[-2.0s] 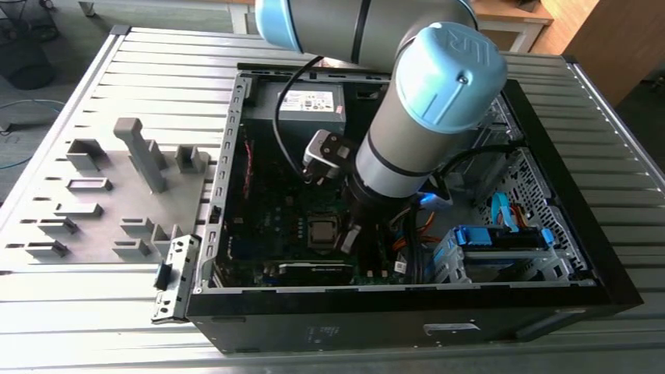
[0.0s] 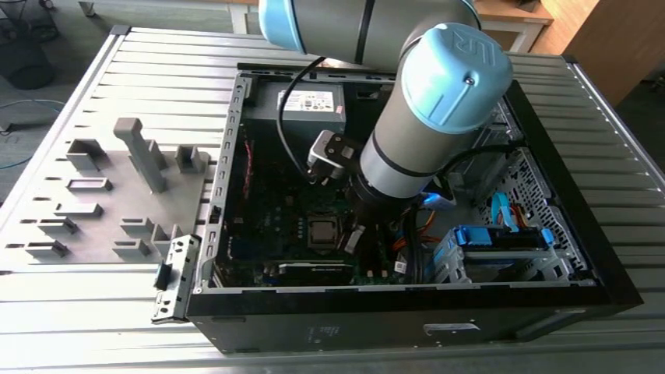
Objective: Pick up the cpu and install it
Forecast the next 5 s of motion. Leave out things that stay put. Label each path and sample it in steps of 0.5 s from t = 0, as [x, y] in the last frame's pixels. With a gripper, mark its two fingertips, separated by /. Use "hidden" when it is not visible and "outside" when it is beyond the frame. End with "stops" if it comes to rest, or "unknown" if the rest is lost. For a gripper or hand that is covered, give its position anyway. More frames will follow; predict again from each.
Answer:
gripper: [352, 243]/[352, 243] [352, 241]/[352, 241] [353, 238]/[352, 239] [351, 236]/[351, 237] [348, 235]/[348, 235] stops

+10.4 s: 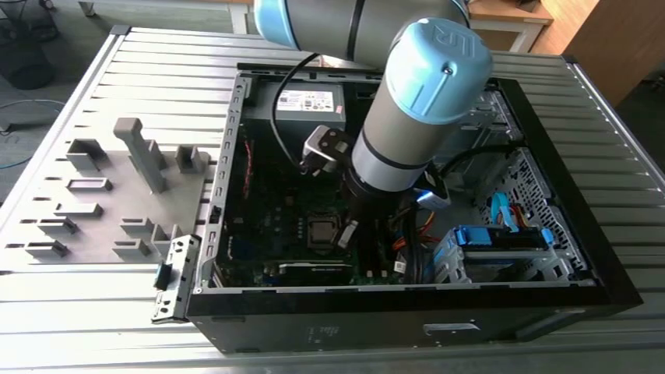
gripper: [349, 241]/[349, 241] [346, 240]/[346, 240] [346, 237]/[346, 238] [347, 236]/[347, 236] [347, 234]/[347, 234] [348, 229]/[348, 230] [349, 224]/[349, 224] [350, 217]/[350, 218] [351, 211]/[351, 212] stops

